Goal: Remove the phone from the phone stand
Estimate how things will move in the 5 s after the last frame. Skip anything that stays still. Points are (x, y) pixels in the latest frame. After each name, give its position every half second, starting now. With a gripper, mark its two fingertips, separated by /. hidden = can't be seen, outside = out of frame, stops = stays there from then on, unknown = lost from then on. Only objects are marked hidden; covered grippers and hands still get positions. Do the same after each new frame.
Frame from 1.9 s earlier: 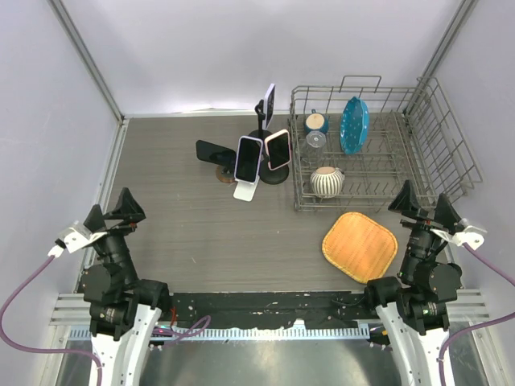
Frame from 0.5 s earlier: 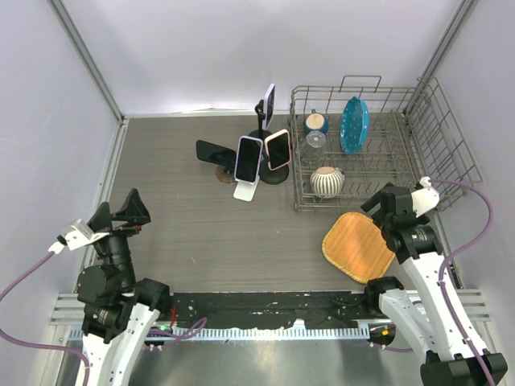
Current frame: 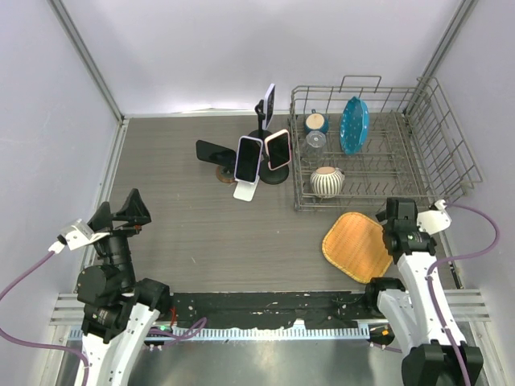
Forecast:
orange woven tray: (360, 247) (360, 247) (346, 243) (325, 237) (310, 234) (295, 236) (280, 239) (266, 238) (230, 228) (186, 209) (180, 207)
robot's left gripper: (107, 200)/(134, 188) (107, 200)/(135, 188) (108, 200)/(135, 188) (108, 200)/(135, 188) (108, 200)/(135, 188) (108, 200)/(135, 188) (108, 200)/(135, 188) (108, 200)/(136, 188) (108, 200)/(136, 188) (116, 195)/(145, 184) (165, 206)/(192, 195)
robot's right gripper: (389, 220)/(404, 246) (395, 230)/(407, 257) (367, 231)/(380, 252) (319, 242)/(337, 258) (328, 232)/(351, 247) (339, 222)/(363, 235) (298, 252)/(322, 255) (271, 251)/(297, 251) (241, 253)/(266, 249) (215, 219)/(239, 212) (286, 207)/(312, 207)

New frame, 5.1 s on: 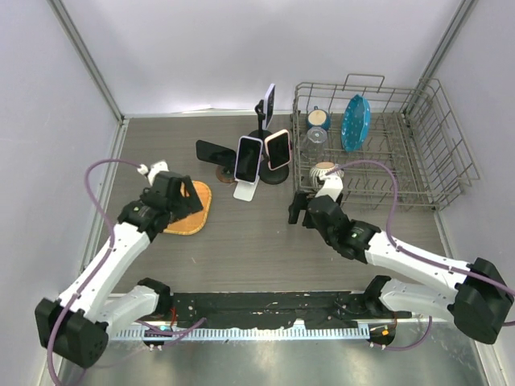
orange woven tray: (180, 207) (181, 206) (176, 198) (152, 164) (146, 155) stops
pink-cased phone: (278, 150) (278, 150) (278, 150) (278, 150) (278, 150) (278, 150) (278, 150) (278, 150) (278, 150) (274, 162) (269, 182)
black round-base clamp phone stand: (274, 163) (274, 163) (274, 163) (274, 163) (274, 163) (274, 163) (274, 163) (274, 163) (274, 163) (270, 176) (263, 198)
robot's left gripper: (170, 215)/(197, 204) (191, 251)/(217, 239) (179, 236)/(202, 223) (163, 188)/(184, 175) (150, 187)/(173, 176) (154, 187)/(174, 168) (172, 172)/(197, 160) (236, 141)/(262, 149) (268, 130)/(285, 139) (279, 146)/(281, 147) (276, 156)/(278, 158)
robot's right gripper: (291, 208)/(317, 209) (313, 211)/(338, 215) (320, 209)/(345, 214) (321, 208)/(346, 214) (322, 208)/(347, 214) (323, 208)/(347, 213) (316, 209)/(340, 211) (311, 211)/(333, 211) stops

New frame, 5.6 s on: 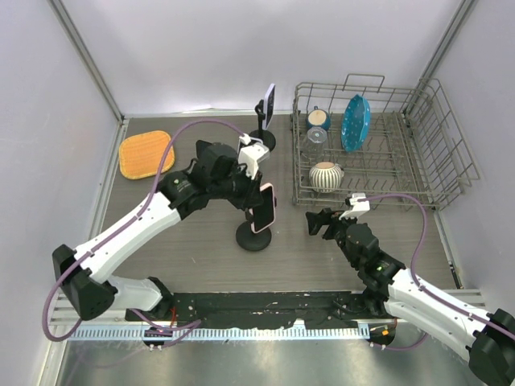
pink-cased phone: (262, 208) (252, 205) (252, 204) (252, 204) (252, 204) hidden hidden hidden hidden hidden hidden
black round-base clamp phone stand: (254, 226) (243, 221) (242, 219) (242, 219) (242, 219) hidden hidden hidden (245, 225) stops
robot's left gripper: (259, 197)/(262, 199) (245, 195)/(249, 196) (230, 184)/(261, 187) (178, 164)/(209, 162) (163, 189)/(194, 187) (161, 187)/(192, 185) (165, 188)/(196, 187) (180, 189)/(209, 194) (210, 193)/(233, 208) (231, 201)/(247, 219) (245, 206)/(254, 218)
robot's right gripper: (308, 213)/(329, 212) (305, 213)/(327, 210) (304, 211)/(328, 207) (277, 207)/(303, 199) (232, 202)/(262, 191) (236, 199)/(263, 193) (238, 199)/(259, 196) (250, 200)/(253, 199) (258, 203)/(262, 202) stops

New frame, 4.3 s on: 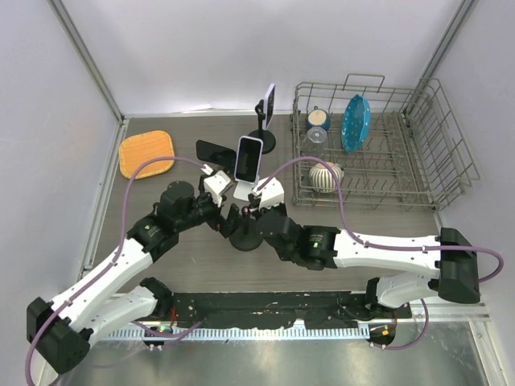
pink-cased phone: hidden hidden hidden (263, 204) (262, 204) hidden hidden hidden (270, 199) (279, 196) (296, 189)
robot's left gripper: (226, 198)/(245, 218) (241, 201)/(254, 217) (249, 211)/(253, 217) (249, 211)/(254, 218) (249, 211)/(254, 218) (251, 210)/(256, 216) stops
robot's right gripper: (259, 204)/(263, 202) (261, 205)/(264, 203) (260, 204)/(264, 202) (258, 197)/(270, 194) (257, 195)/(265, 193) (259, 194)/(263, 193) (260, 199)/(264, 198) (263, 203)/(267, 202) (273, 193)/(277, 193) (274, 190)/(278, 191) (289, 172)/(293, 172)

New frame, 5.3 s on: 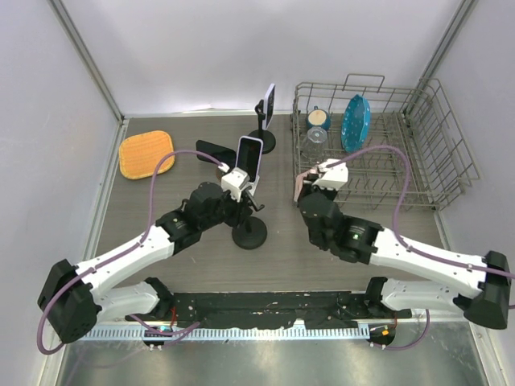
pink-cased phone: (305, 185) (313, 188) (318, 192) (321, 193) (308, 197) (290, 199) (281, 201) (282, 208) (287, 216) (289, 225) (293, 241)
black round-base clamp phone stand: (249, 223) (203, 200) (179, 183) (182, 172) stops
robot's left gripper: (244, 205)/(251, 209) (180, 184)/(189, 184) (170, 164)/(177, 162) (164, 156)/(182, 153) (188, 142)/(220, 152) (264, 191)/(282, 220) (271, 200)/(288, 223) (279, 213)/(280, 215) (279, 218)/(280, 220) (281, 224)/(282, 225) (294, 244)/(296, 244)
robot's right gripper: (307, 178)/(312, 178) (318, 182)/(322, 183) (324, 184)/(328, 184) (324, 186)/(329, 186) (310, 188)/(315, 188) (293, 193)/(297, 194) (283, 198)/(287, 199) (286, 200)/(289, 201) (300, 187)/(312, 198) (327, 184)/(350, 194) (348, 191)/(374, 197)

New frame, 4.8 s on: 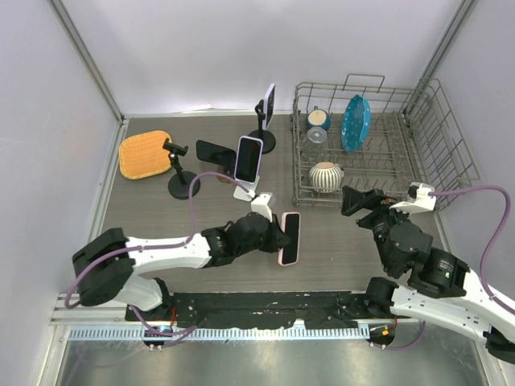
pink-cased phone: (289, 238) (299, 245) (310, 252) (315, 256) stops
black stand with lavender phone: (263, 120) (263, 120) (263, 120) (263, 120) (263, 120) (263, 120) (263, 120) (263, 120) (263, 120) (267, 126) (282, 141)
robot's left gripper: (286, 237)/(288, 237) (310, 246)/(311, 245) (314, 252)/(315, 252) (299, 254)/(316, 246) (256, 220)/(279, 213) (175, 171)/(204, 165) (161, 186)/(192, 185) stops
robot's right gripper: (344, 187)/(369, 194) (358, 194)/(383, 201) (362, 196)/(388, 203) (363, 196)/(388, 203) (357, 197)/(384, 203) (295, 181)/(329, 179) (268, 136)/(297, 135) (262, 101)/(286, 104) (264, 98)/(278, 99) (276, 103)/(280, 103) (294, 122)/(298, 122)

